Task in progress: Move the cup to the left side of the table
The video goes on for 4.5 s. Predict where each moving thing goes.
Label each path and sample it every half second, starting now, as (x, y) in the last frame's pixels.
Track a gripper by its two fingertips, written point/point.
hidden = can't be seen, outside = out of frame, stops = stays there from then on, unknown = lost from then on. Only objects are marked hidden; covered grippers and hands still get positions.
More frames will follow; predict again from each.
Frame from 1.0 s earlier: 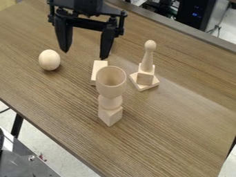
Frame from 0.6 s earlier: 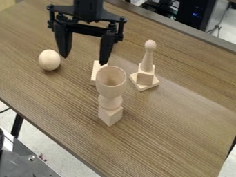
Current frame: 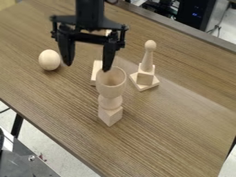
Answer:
wooden goblet cup: (111, 87) (111, 87) (111, 87) (109, 81) (107, 69) (103, 57) (91, 42) (79, 27) (74, 32) (75, 39)
black robot gripper: (69, 66)/(105, 71) (71, 75)/(108, 79) (75, 81)/(109, 85) (80, 78)/(106, 80) (83, 66)/(102, 66) (84, 54)/(95, 52) (74, 39)/(84, 37) (64, 25)/(72, 22) (59, 30)/(68, 28) (60, 38)/(68, 35)

